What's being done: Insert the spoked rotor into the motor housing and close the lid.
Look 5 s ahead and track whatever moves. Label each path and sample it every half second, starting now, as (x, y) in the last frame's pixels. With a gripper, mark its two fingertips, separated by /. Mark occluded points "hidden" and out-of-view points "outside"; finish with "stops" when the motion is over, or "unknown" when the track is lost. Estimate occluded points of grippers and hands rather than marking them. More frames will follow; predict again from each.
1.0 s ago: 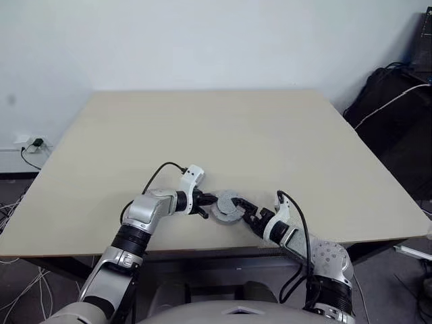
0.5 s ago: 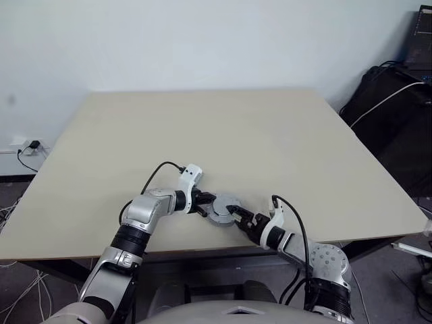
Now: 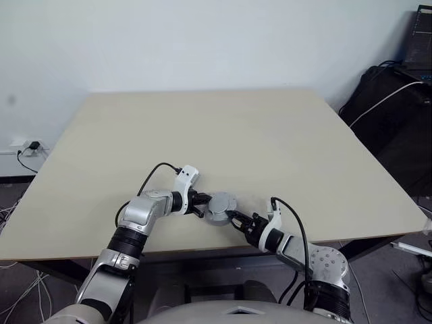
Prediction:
gray motor housing with lid: (221, 209) (220, 209) (217, 206) (212, 180) (201, 186) (195, 196) (193, 199) (186, 195) (156, 177) (155, 162) (161, 168)
left gripper: (212, 197)/(209, 210) (211, 198)/(209, 212) (176, 178)/(174, 189) (190, 197)/(188, 207) (190, 189)/(189, 203) (190, 188)/(189, 204) (191, 191)/(189, 205) (184, 187)/(182, 201) (153, 170)/(154, 180) (153, 153)/(153, 165) (162, 158)/(153, 173)
right gripper: (225, 211)/(228, 219) (225, 211)/(228, 219) (224, 209)/(227, 217) (219, 185)/(221, 194) (208, 190)/(212, 198) (203, 199)/(207, 208) (203, 200)/(207, 209) (206, 198)/(214, 205) (215, 203)/(234, 195) (221, 206)/(242, 192) (220, 207)/(242, 194)

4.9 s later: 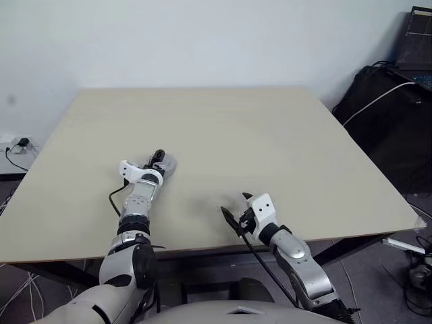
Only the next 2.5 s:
gray motor housing with lid: (161, 166) (157, 175) (163, 173) stops
left gripper: (161, 150)/(156, 167) (166, 190)/(140, 196) (164, 208)/(130, 210) (159, 204)/(128, 205) (161, 204)/(132, 205) (164, 200)/(135, 201)
right gripper: (221, 206)/(242, 192) (217, 213)/(238, 199) (227, 203)/(251, 193) (234, 200)/(259, 193) (233, 201)/(257, 194) (234, 196)/(259, 190)

